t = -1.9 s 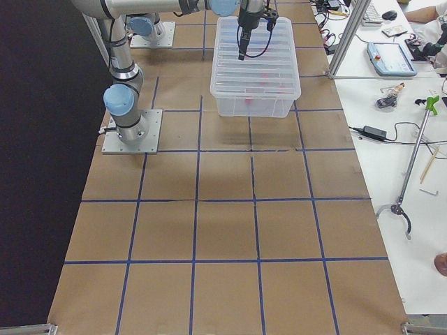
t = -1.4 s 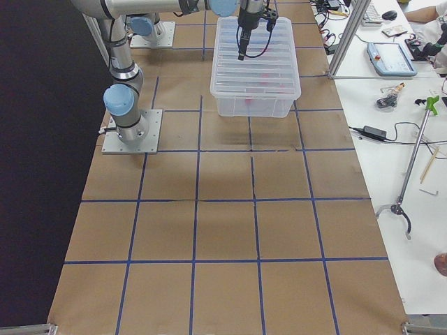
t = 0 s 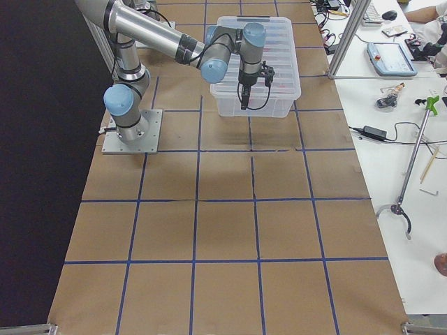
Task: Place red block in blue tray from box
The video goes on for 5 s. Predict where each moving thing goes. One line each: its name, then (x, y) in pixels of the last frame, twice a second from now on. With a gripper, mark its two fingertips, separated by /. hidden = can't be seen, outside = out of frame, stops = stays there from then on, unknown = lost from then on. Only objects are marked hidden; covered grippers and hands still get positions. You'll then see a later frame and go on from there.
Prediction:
clear plastic box lid: (255, 56) (255, 65) (255, 74) (255, 83) (255, 85) (255, 87) stops
robot's left gripper: outside outside outside outside outside (252, 4)/(236, 6) (255, 25)/(239, 25) (254, 45)/(239, 46) (252, 54)/(239, 55) (249, 55)/(242, 55) (249, 39)/(243, 40)
robot's right gripper: (245, 94)/(243, 108) (245, 104)/(245, 120) (244, 117)/(245, 134) (242, 128)/(243, 145) (242, 134)/(242, 151) (246, 124)/(245, 141) (250, 82)/(246, 98) (249, 48)/(243, 61) (247, 42)/(242, 55) stops

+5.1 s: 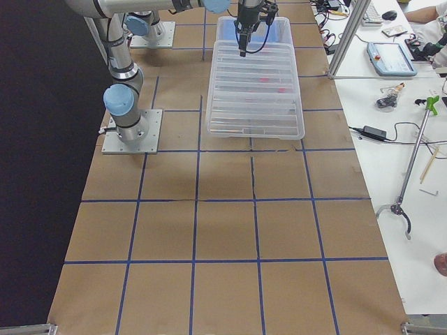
clear plastic box lid: (255, 89) (255, 89) (255, 89) (255, 89) (255, 86) (255, 84) (256, 80) (256, 71) (256, 64) (256, 60) (256, 57)
robot's left gripper: (248, 36)/(242, 36) (247, 5)/(241, 6) (247, 4)/(242, 4) (249, 19)/(244, 19) (250, 27)/(245, 26) (253, 27)/(244, 26) (254, 13)/(240, 12) outside outside outside outside
robot's right gripper: (247, 43)/(243, 56) (251, 56)/(247, 71) (248, 102)/(247, 120) (237, 150)/(234, 169) (227, 148)/(223, 167) (227, 141)/(223, 160) (230, 133)/(227, 151) (234, 119)/(233, 136) (235, 108)/(235, 124) (236, 100)/(236, 115) (241, 90)/(240, 106)

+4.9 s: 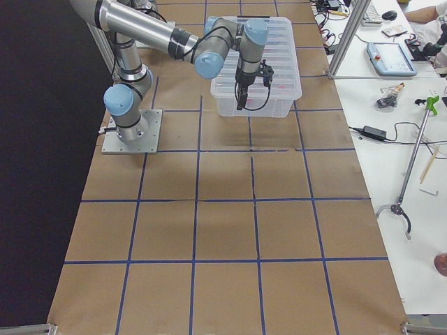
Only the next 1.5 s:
robot's right gripper: (239, 94)/(239, 109) (245, 73)/(242, 88) (246, 50)/(242, 64) (246, 46)/(242, 59)

